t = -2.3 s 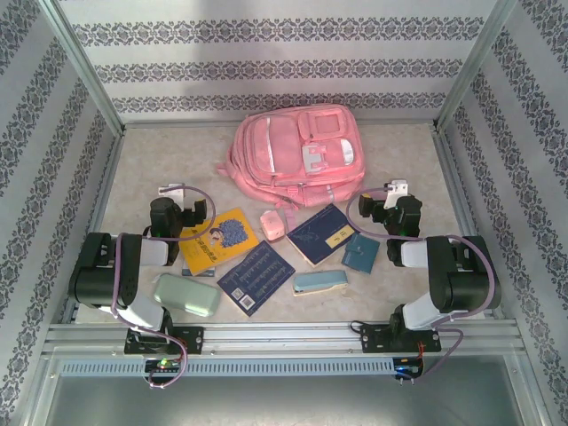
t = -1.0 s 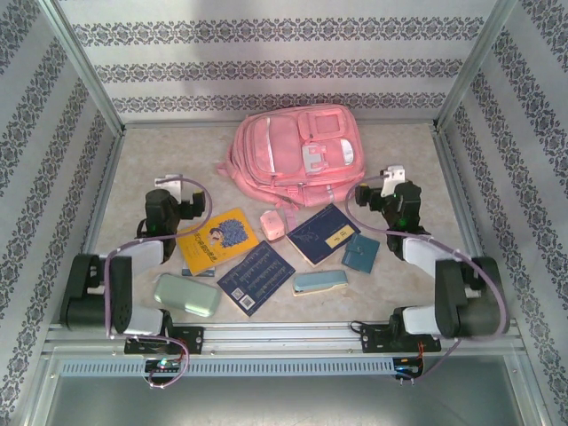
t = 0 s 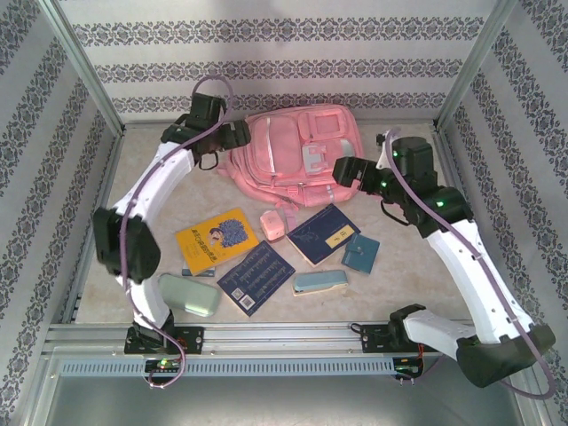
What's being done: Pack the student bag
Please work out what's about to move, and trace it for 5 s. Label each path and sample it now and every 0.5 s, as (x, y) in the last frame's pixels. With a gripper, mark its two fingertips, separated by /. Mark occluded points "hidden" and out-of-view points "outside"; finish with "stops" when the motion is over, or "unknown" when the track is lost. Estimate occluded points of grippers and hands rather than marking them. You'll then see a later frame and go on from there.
pink backpack: (296, 156) (296, 156) (299, 153) (304, 146) (310, 138) (310, 140) (310, 141) (310, 142) (310, 143) (310, 145) (310, 148)
robot's left gripper: (211, 142)/(241, 134) (221, 153)/(244, 146) (233, 157)/(238, 155) (246, 136)/(246, 136) (267, 116)/(267, 115) (267, 119)/(268, 119) (267, 122)/(267, 121) (267, 122)/(267, 122) (267, 122)/(267, 122) (267, 128)/(267, 128) (263, 132)/(263, 132)
robot's right gripper: (339, 166)/(369, 173) (343, 206)/(364, 215) (341, 217)/(350, 220) (341, 209)/(354, 213) (319, 191)/(329, 196) (315, 188)/(325, 193) (317, 190)/(326, 194) (315, 195)/(324, 198) (310, 198)/(316, 200) (304, 187)/(304, 187) (279, 168)/(280, 168)

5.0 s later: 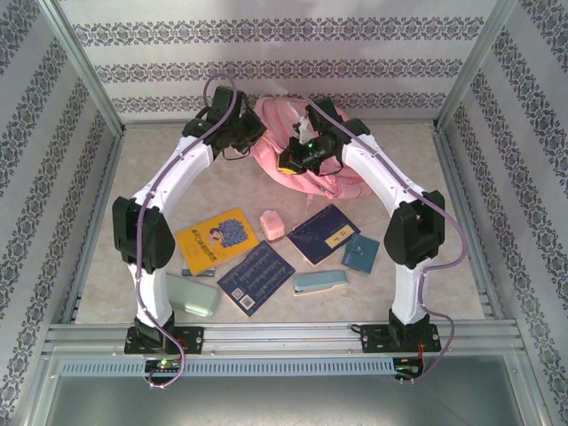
pink backpack: (310, 148) (262, 149) (249, 157) (249, 158) (249, 159) (249, 158) (250, 158) (251, 157) (253, 158) (259, 158) (265, 158)
robot's left gripper: (263, 132)/(263, 131) (234, 149)/(239, 143) (207, 169)/(224, 149) (206, 195)/(215, 177) (202, 185)/(208, 169) (209, 172)/(211, 168) (207, 163)/(207, 163) (204, 157)/(204, 157) (201, 149)/(201, 149) (208, 151)/(208, 151) (218, 155)/(219, 155)
robot's right gripper: (279, 168)/(280, 168) (262, 161)/(262, 161) (280, 170)/(280, 171) (282, 169)/(283, 170) (282, 171)/(283, 171) (283, 173)/(283, 173) (277, 176)/(277, 177) (266, 177)/(266, 177) (262, 182)/(262, 182) (245, 181)/(246, 181) (228, 181)/(230, 182)

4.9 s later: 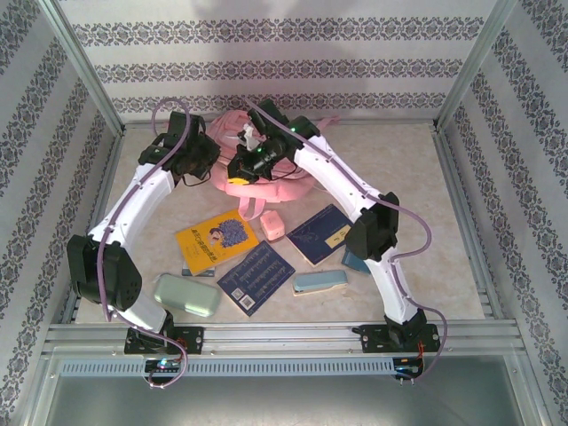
pink backpack: (264, 158) (269, 158) (288, 158) (294, 161) (299, 163) stops
robot's left gripper: (216, 155)/(216, 155) (224, 159)/(225, 159) (252, 171)/(256, 164) (239, 173)/(251, 157) (249, 181)/(258, 168) (260, 170)/(267, 160) (260, 183)/(268, 172) (273, 179)/(280, 169) (276, 176)/(276, 176) (271, 174)/(271, 174) (270, 171)/(270, 171)
robot's right gripper: (229, 181)/(231, 181) (229, 180)/(230, 181) (259, 187)/(260, 187) (303, 202)/(303, 202) (315, 200)/(315, 200) (315, 199)/(316, 199) (316, 199)/(316, 199) (316, 199)/(316, 199) (316, 199)/(317, 199) (308, 203)/(309, 203) (297, 202)/(297, 202)

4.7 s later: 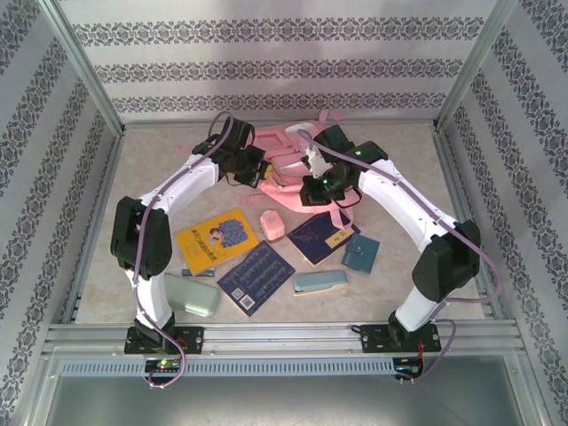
pink backpack: (300, 165) (301, 167) (301, 168) (284, 164) (278, 163) (276, 163) (278, 159) (283, 154) stops
robot's left gripper: (269, 171)/(270, 171) (270, 172)/(270, 171) (271, 166)/(271, 166) (258, 161)/(258, 161) (255, 163)/(255, 163) (254, 162)/(254, 162) (259, 165)/(259, 157) (229, 175)/(231, 152) (247, 171)/(249, 155) (251, 163)/(254, 149) (251, 161)/(252, 155)
robot's right gripper: (304, 203)/(304, 203) (292, 204)/(293, 204) (288, 202)/(290, 202) (298, 194)/(299, 194) (288, 191)/(290, 191) (270, 198)/(274, 197) (277, 189)/(277, 189) (303, 178)/(304, 178) stops

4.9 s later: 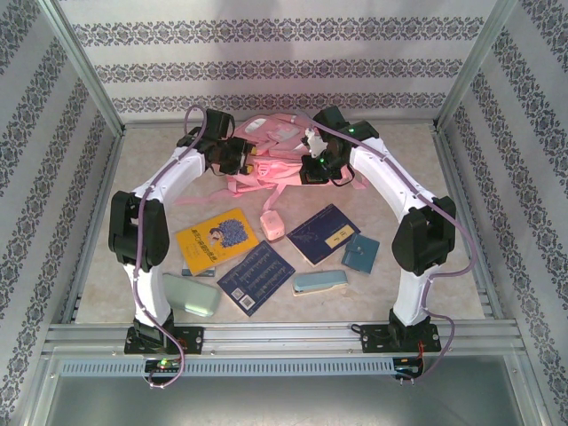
pink backpack: (284, 154) (281, 155) (277, 157) (276, 160) (276, 162) (275, 163) (273, 167) (272, 169) stops
robot's left gripper: (250, 166)/(253, 154) (248, 154)/(248, 154) (245, 152)/(245, 152) (247, 153)/(247, 152) (248, 154)/(248, 153) (239, 157)/(239, 157) (220, 178)/(226, 168) (253, 140)/(280, 131) (280, 175)/(300, 170) (295, 172)/(307, 168) (300, 171)/(300, 171)
robot's right gripper: (304, 182)/(305, 182) (299, 185)/(299, 185) (283, 188)/(283, 187) (264, 189)/(267, 188) (248, 188)/(260, 187) (285, 161)/(293, 160) (331, 205)/(350, 205) (339, 200)/(352, 205) (342, 216)/(352, 219) (344, 232)/(352, 234) (345, 229)/(351, 231)

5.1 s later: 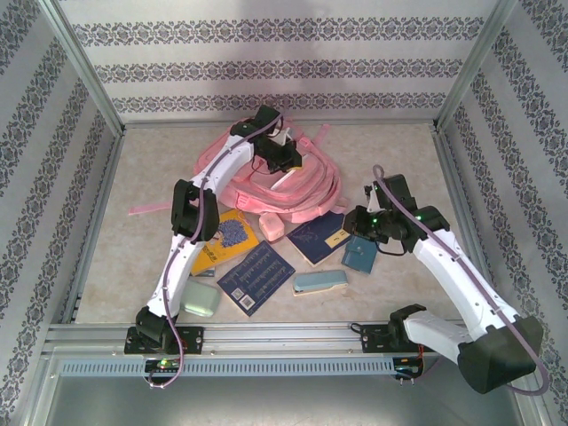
pink backpack: (269, 170) (264, 172) (259, 173) (254, 174) (251, 174) (247, 173) (247, 172) (247, 172) (248, 171) (250, 169) (247, 166)
robot's left gripper: (300, 167)/(300, 167) (290, 144)/(290, 144) (279, 147)/(287, 141) (264, 150)/(282, 145) (265, 150)/(285, 154) (271, 153)/(292, 161) (271, 155)/(290, 164) (276, 162)/(291, 170) (276, 159)/(276, 159) (262, 138)/(262, 138) (253, 132)/(253, 132)
robot's right gripper: (346, 225)/(351, 227) (337, 191)/(338, 191) (307, 156)/(307, 156) (289, 150)/(290, 150) (289, 151)/(289, 152) (287, 154)/(287, 154) (287, 156)/(287, 156) (287, 156)/(287, 156) (288, 152)/(290, 156) (283, 181)/(296, 181) (263, 236)/(281, 217)

